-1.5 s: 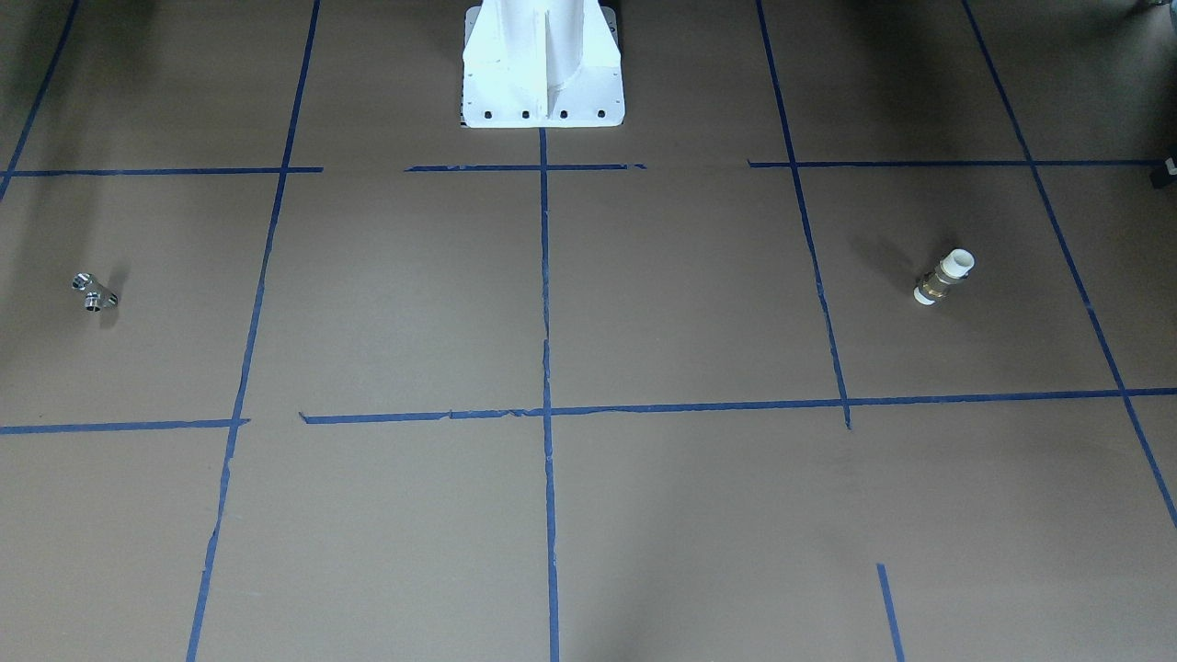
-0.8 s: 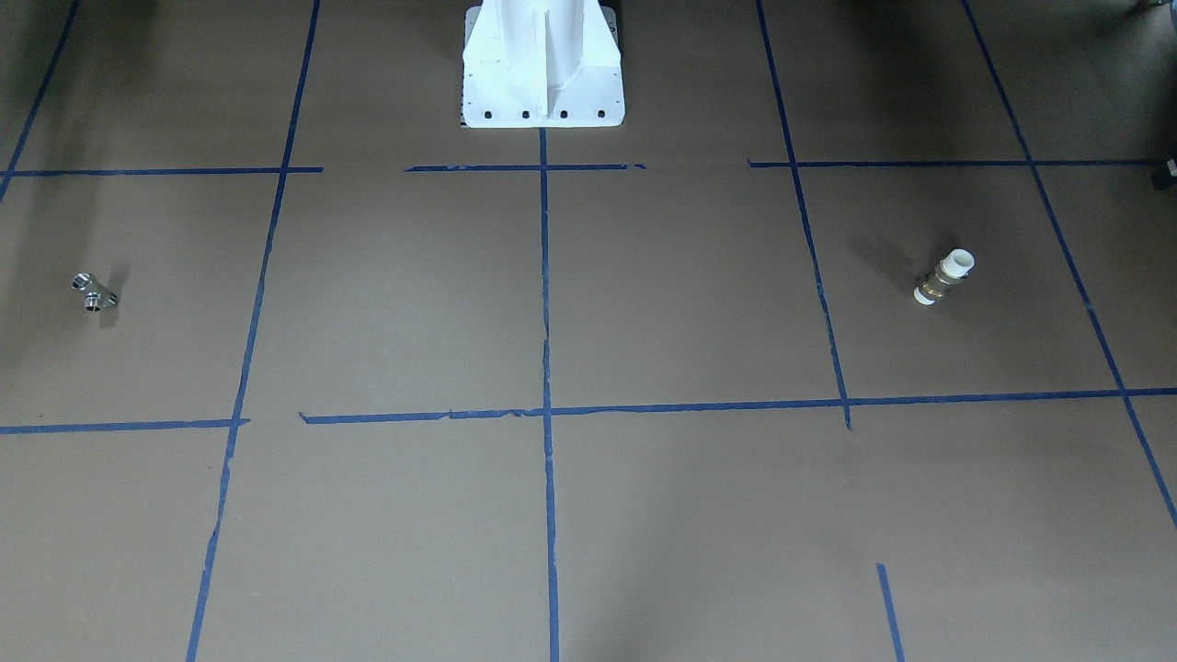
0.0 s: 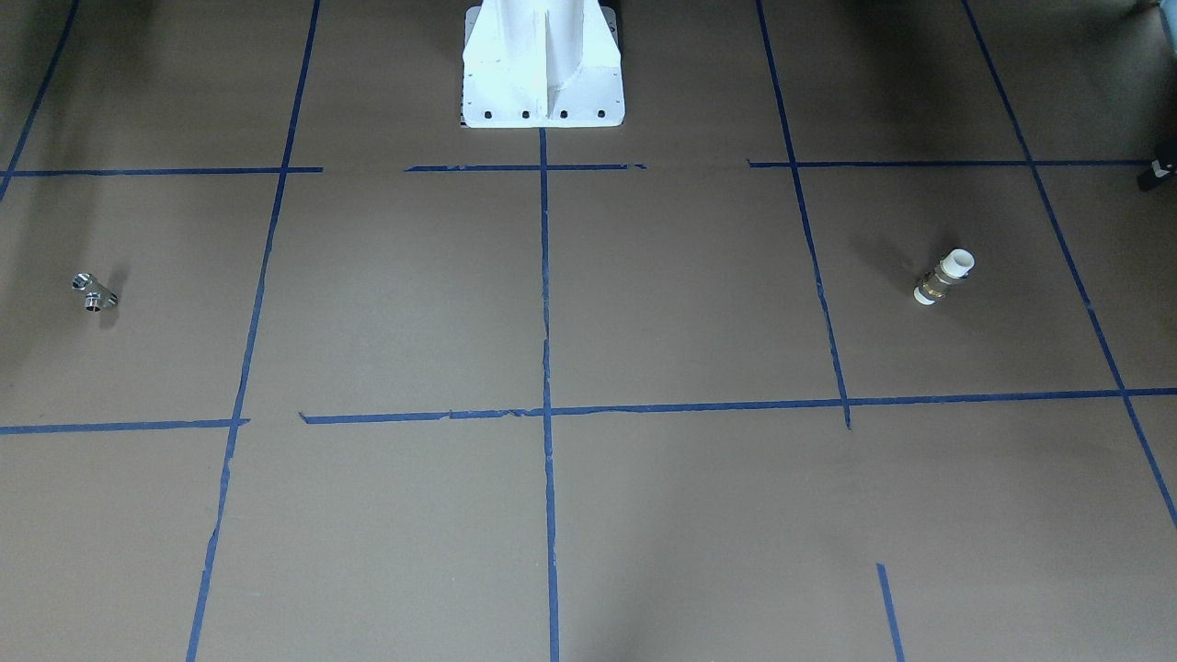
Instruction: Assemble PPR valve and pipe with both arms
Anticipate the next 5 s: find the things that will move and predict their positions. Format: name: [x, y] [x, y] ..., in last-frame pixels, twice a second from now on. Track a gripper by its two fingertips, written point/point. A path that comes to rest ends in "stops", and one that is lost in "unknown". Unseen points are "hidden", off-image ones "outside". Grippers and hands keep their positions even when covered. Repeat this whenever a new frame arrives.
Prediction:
white and brass pipe fitting: [943, 278] [943, 278] [943, 278] [943, 278] [943, 278] [923, 286] [903, 294] [847, 297] [720, 291] [592, 284] [548, 280]
robot's left gripper: outside/[1142, 185] [1129, 223]/[1069, 212] [1032, 232]/[973, 231] [999, 253]/[939, 255] [987, 262]/[928, 264] [970, 266]/[933, 267] [953, 271]/[929, 271] [865, 284]/[840, 283] [681, 252]/[655, 253] [573, 260]/[548, 263] [554, 268]/[529, 273]

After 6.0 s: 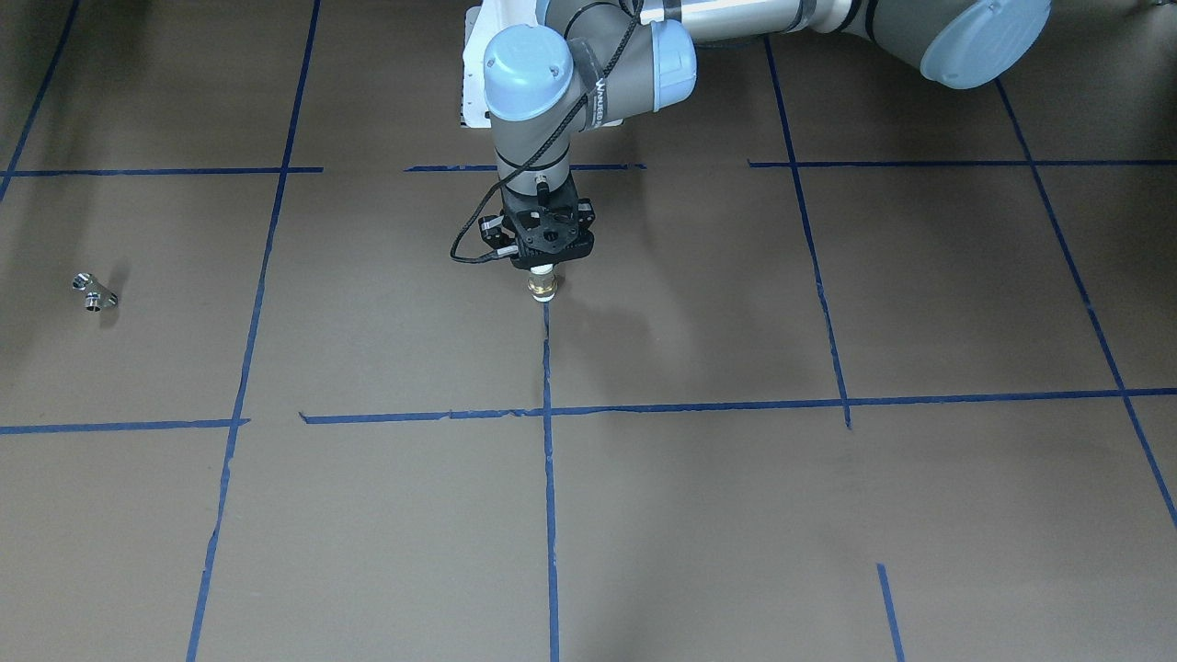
small chrome valve: [94, 292] [94, 292] [94, 292] [94, 292] [94, 292] [94, 292] [94, 292] [94, 292] [123, 292] [212, 292] [329, 267]
robot's left gripper: [550, 261]/[526, 266] [551, 261]/[523, 266] [557, 245]/[506, 253] [584, 196]/[530, 196] [612, 181]/[558, 179] [616, 182]/[562, 181] [620, 184]/[566, 183] [621, 185]/[567, 184] [623, 186]/[569, 185] [637, 183]/[582, 182] [691, 180]/[637, 177]
robot's right gripper: outside outside outside outside [75, 261]/[4, 270] [122, 283]/[53, 294] [132, 283]/[68, 294] [126, 288]/[84, 296] [119, 290]/[99, 294] [228, 291]/[209, 293] [416, 266]/[397, 266]

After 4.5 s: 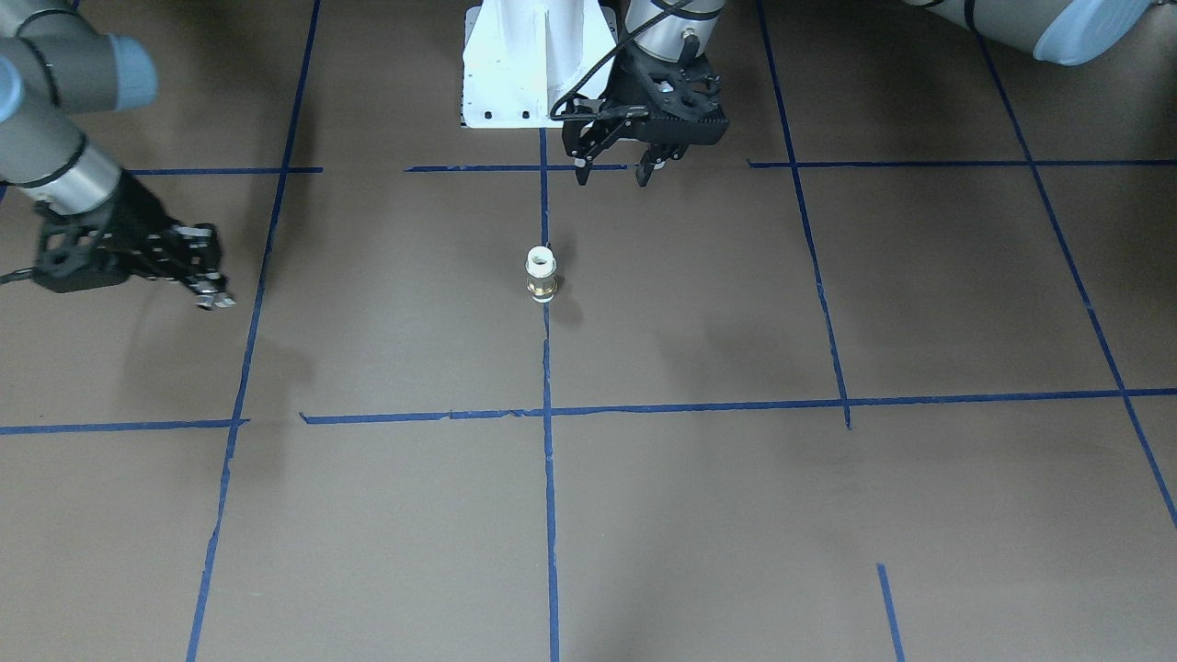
small chrome valve: [212, 292] [329, 267] [446, 241] [526, 227] [531, 235] [536, 243] stops
robot's left gripper: [637, 183]/[582, 182] [691, 180]/[637, 177] [739, 191]/[686, 188] [748, 193]/[696, 192] [746, 193]/[694, 191] [747, 193]/[695, 191] [748, 192]/[696, 190] [749, 192]/[697, 190] [750, 193]/[698, 191] [751, 192]/[699, 191] [802, 182]/[749, 176]
robot's right gripper: [228, 291]/[209, 293] [416, 266]/[397, 266] [513, 228]/[494, 227] [548, 233]/[529, 231] [552, 239]/[532, 236] [555, 247]/[536, 244] [553, 249]/[534, 246] [553, 254]/[533, 250] [566, 255]/[520, 247] [522, 229]/[456, 220] [318, 239]/[249, 231]

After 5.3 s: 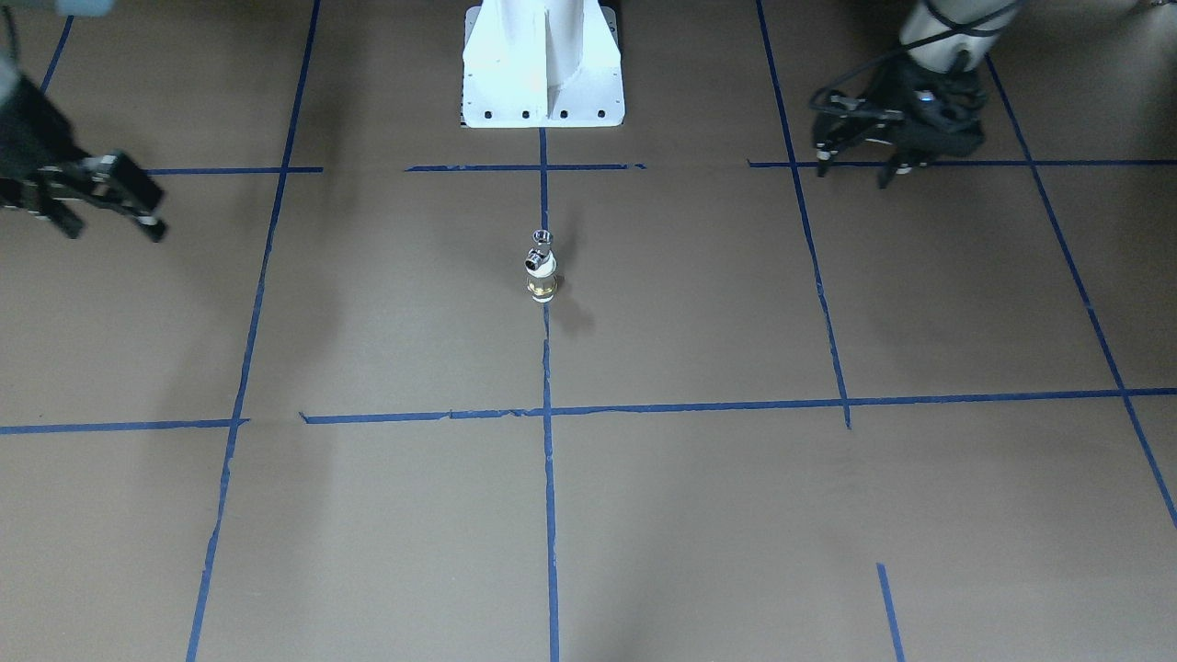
robot's left gripper: [878, 185]/[822, 175] [1038, 204]/[976, 187] outside/[1116, 178] outside outside outside outside outside outside stops
robot's right gripper: [163, 241]/[87, 238] outside outside outside outside stops

